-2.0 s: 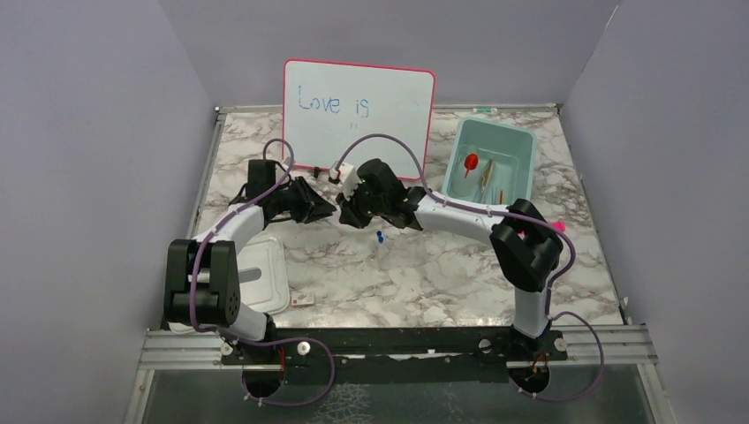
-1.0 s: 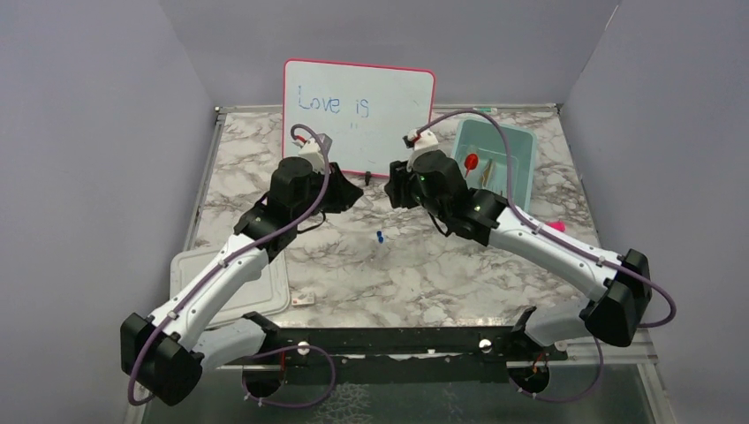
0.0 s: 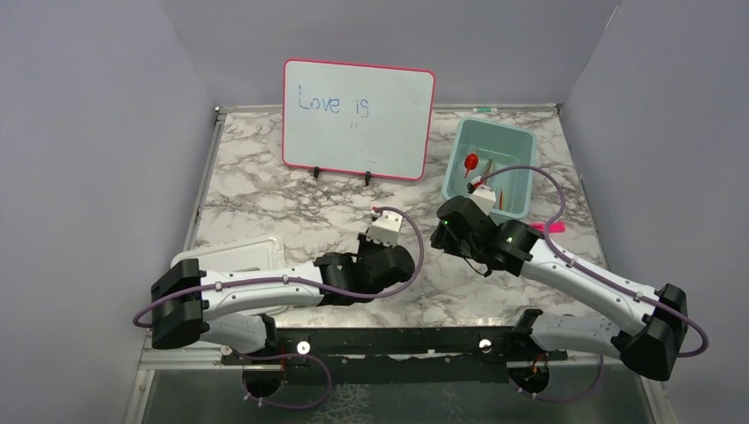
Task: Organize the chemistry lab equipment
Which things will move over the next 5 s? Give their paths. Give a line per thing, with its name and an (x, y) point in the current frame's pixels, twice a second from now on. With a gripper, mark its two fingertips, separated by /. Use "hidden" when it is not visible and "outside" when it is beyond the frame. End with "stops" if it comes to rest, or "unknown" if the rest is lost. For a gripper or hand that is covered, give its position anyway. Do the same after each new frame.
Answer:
robot's left gripper: (379, 248)/(383, 249) (380, 238)/(384, 240) (382, 243)/(386, 244) (378, 247)/(382, 248) (380, 247)/(384, 248) (368, 248)/(390, 254) (354, 209)/(379, 210) (337, 219)/(357, 217) (342, 242)/(356, 240) (350, 246)/(360, 245) (350, 247)/(360, 246)
robot's right gripper: (433, 236)/(449, 241) (432, 238)/(448, 243) (431, 240)/(448, 244) (430, 241)/(446, 245) (430, 241)/(446, 245) (429, 241)/(445, 246) (408, 238)/(419, 239) (386, 229)/(395, 229) (381, 234)/(386, 234) (379, 241)/(381, 241) (380, 250)/(382, 249)

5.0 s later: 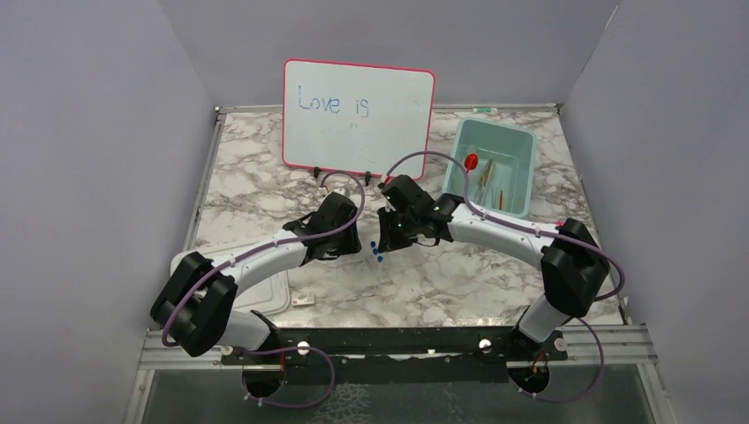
white plastic lid: (231, 279) (231, 279) (231, 279) (231, 279) (231, 279) (242, 270) (263, 255) (273, 236) (274, 232) (277, 232) (282, 229)
robot's left gripper: (350, 247)/(360, 246) (331, 223)/(344, 221) (307, 188)/(337, 184) (306, 183)/(340, 179) (265, 230)/(286, 218) (274, 243)/(285, 237) (312, 225)/(316, 224) (322, 207)/(326, 206) (323, 203)/(327, 202) (325, 208)/(329, 207) (329, 211)/(333, 210)
robot's right gripper: (380, 250)/(382, 249) (383, 219)/(392, 218) (412, 191)/(428, 191) (466, 156)/(484, 160) (442, 155)/(458, 158) (430, 156)/(445, 158) (427, 155)/(441, 158) (412, 165)/(426, 166) (341, 186)/(357, 187) (312, 198)/(327, 201) (308, 211)/(312, 213)

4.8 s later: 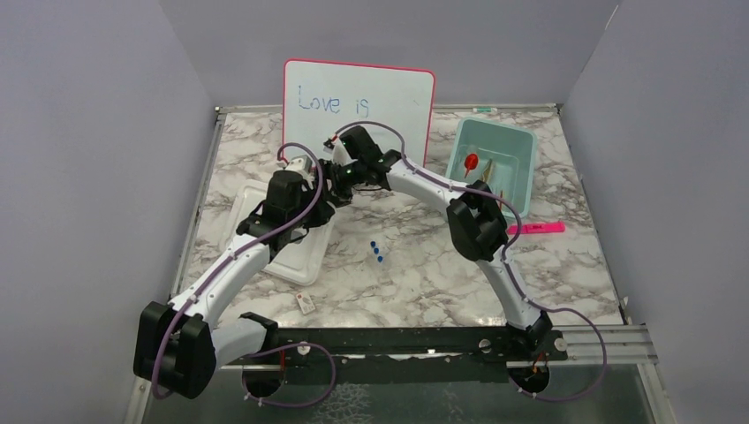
white plastic lid: (281, 232) (284, 225) (310, 174) (383, 117) (469, 108) (484, 140) (488, 151) (491, 155) (491, 161) stops
robot's left gripper: (329, 210)/(333, 210) (319, 206)/(333, 204) (294, 163)/(321, 160) (300, 134)/(328, 132) (350, 138)/(373, 137) (391, 159)/(413, 158) (424, 178)/(444, 178) (431, 180)/(449, 181) (430, 186)/(448, 187) stops
robot's right gripper: (306, 209)/(318, 212) (306, 208)/(309, 209) (317, 169)/(319, 169) (415, 104)/(418, 105) (506, 108)/(508, 112) (509, 145)/(510, 150) (522, 161)/(523, 167) (525, 169)/(528, 178) (527, 189)/(540, 206) (524, 191)/(536, 202) (522, 197)/(530, 202)

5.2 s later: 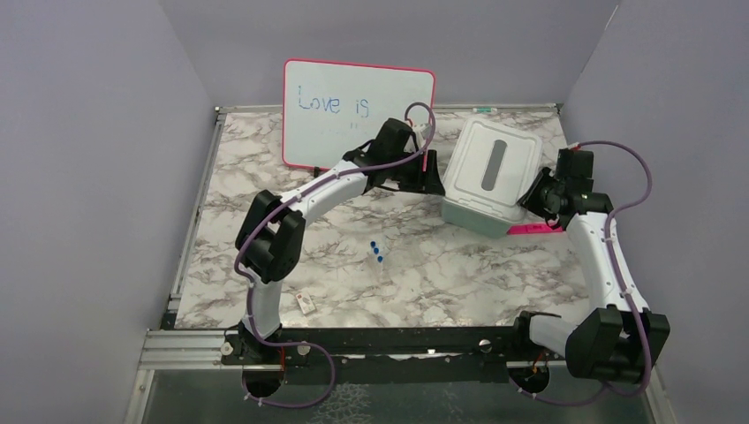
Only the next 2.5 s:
white plastic lid: (493, 169) (491, 168) (481, 159) stops
teal plastic bin: (489, 179) (488, 178) (479, 170) stops
robot's left gripper: (429, 191)/(444, 193) (431, 182)/(446, 184) (430, 181)/(442, 182) (384, 154)/(415, 159) (304, 159)/(344, 162) (251, 181)/(295, 177)
robot's right gripper: (520, 203)/(527, 207) (519, 203)/(525, 207) (512, 188)/(518, 191) (522, 167)/(542, 177) (551, 189)/(575, 204) (549, 212)/(573, 230)

